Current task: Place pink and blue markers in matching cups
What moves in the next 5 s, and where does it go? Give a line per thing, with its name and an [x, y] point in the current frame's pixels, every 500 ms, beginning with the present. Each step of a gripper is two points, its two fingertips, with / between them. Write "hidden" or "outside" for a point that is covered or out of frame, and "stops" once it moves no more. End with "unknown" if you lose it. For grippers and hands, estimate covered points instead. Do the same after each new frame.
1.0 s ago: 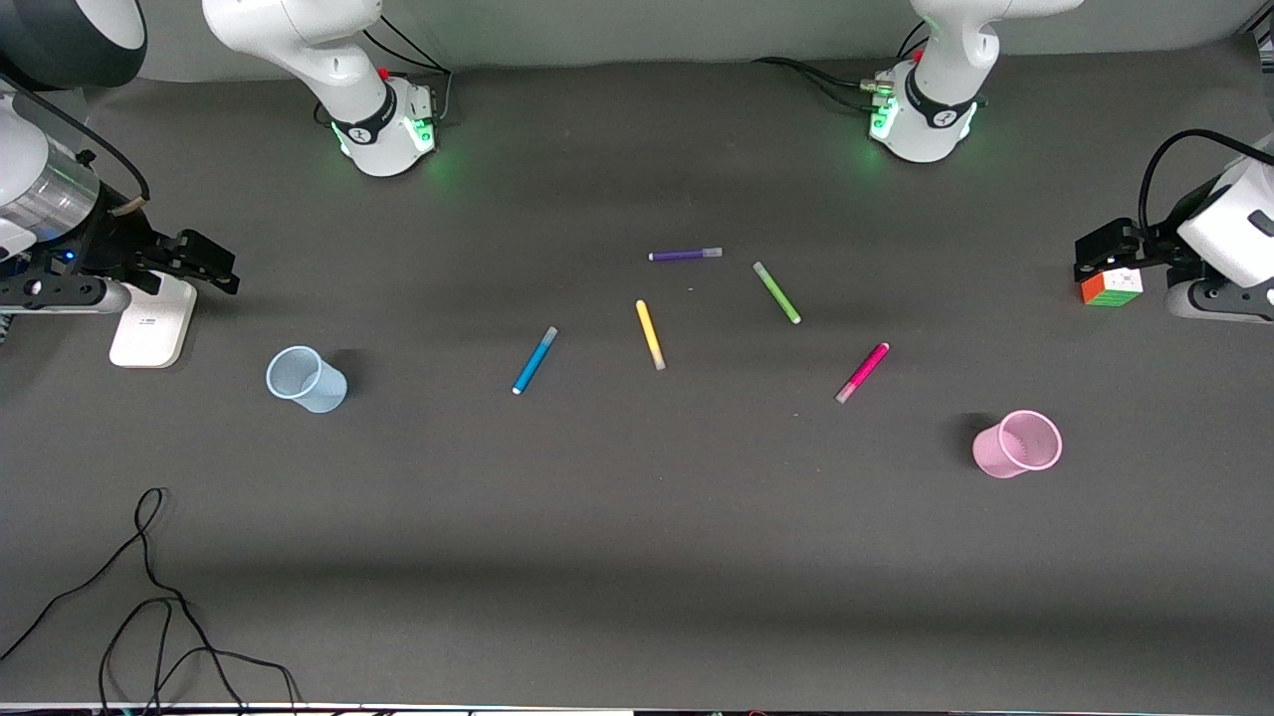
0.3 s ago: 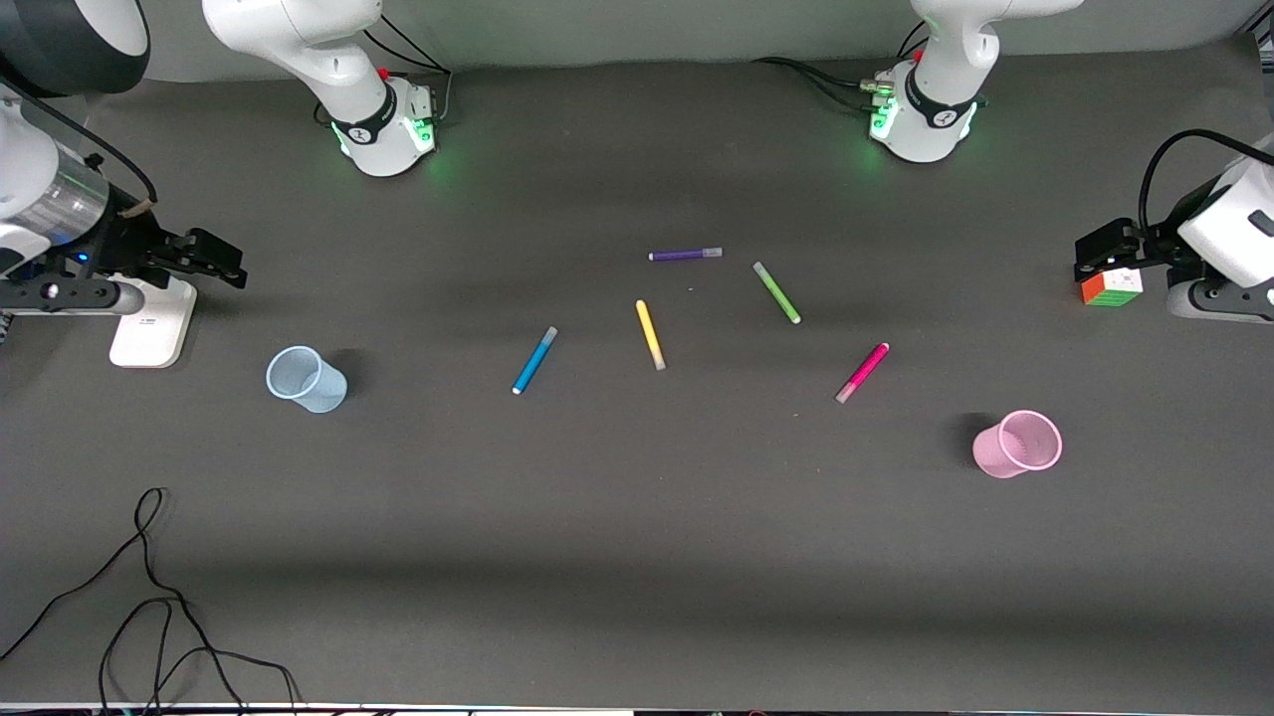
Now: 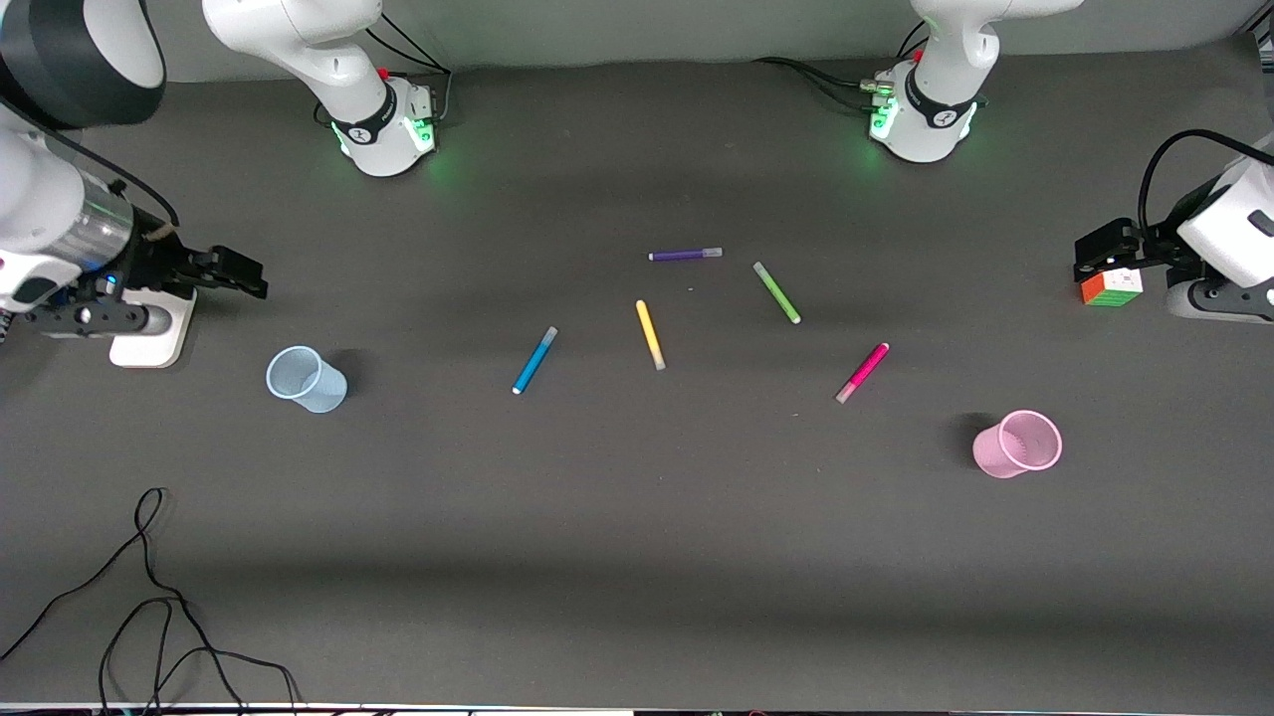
blue marker: [535, 360] [535, 360] [535, 360] [535, 360] [535, 360] [535, 360] [535, 360] [528, 360] [515, 383] [446, 390] [324, 379]
pink marker: [862, 372] [862, 372] [862, 372] [862, 372] [862, 372] [862, 372] [862, 372] [862, 372] [862, 374] [875, 376] [961, 376]
robot's left gripper: [1079, 275]/[1165, 282] [995, 261]/[1078, 279] [941, 242]/[1017, 276] [906, 289]/[971, 321] [880, 314]/[935, 344] [861, 327]/[911, 356] [852, 326]/[896, 354] [854, 335]/[895, 361] [871, 352]/[880, 358] [877, 351]/[886, 356] [961, 337]/[973, 342]
robot's right gripper: [197, 293]/[264, 292] [275, 330]/[342, 327] [357, 350]/[416, 349] [409, 361]/[462, 365] [465, 366]/[513, 374] [495, 364]/[541, 373] [511, 367]/[534, 372] [519, 370]/[527, 372] [509, 394]/[519, 397] [435, 396]/[445, 400] [303, 387]/[314, 392]

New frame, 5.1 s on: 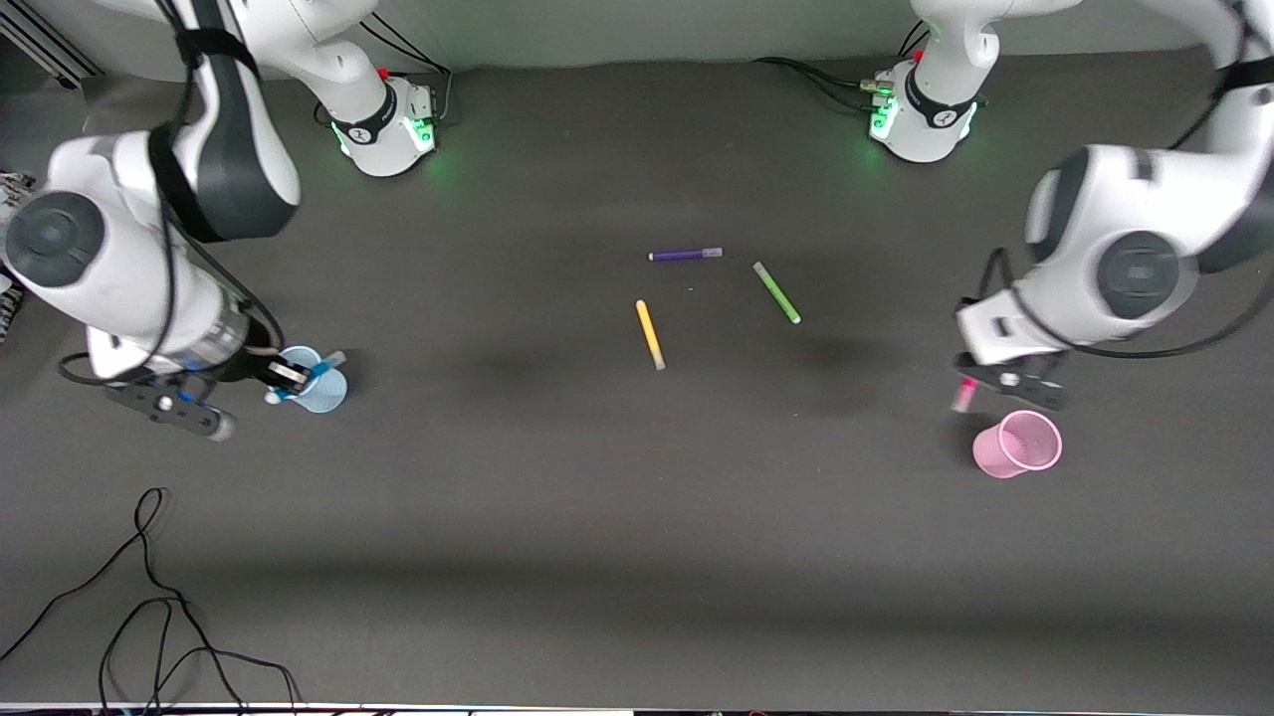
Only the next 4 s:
blue marker: [307, 378] [259, 392] [263, 388] [281, 380] [297, 388] stops
pink marker: [973, 376] [1071, 364] [1066, 374] [1049, 394] [1039, 408] [1028, 422] [1019, 434] stops
robot's left gripper: [978, 335]/[990, 340] [1074, 319]/[1087, 323] [1070, 341]/[1082, 344] [1049, 362]/[1061, 364] [1038, 377]/[1050, 378] [1023, 380]/[1065, 385] [1060, 397]/[1130, 402] [1092, 370]/[1170, 374] [1086, 323]/[1168, 327]
robot's right gripper: [289, 384]/[300, 389] [243, 396]/[254, 399] [244, 392]/[254, 395] [262, 383]/[272, 386] [257, 384]/[279, 389] [209, 375]/[264, 391] [171, 362]/[228, 385] [152, 335]/[212, 357] [100, 276]/[165, 288]

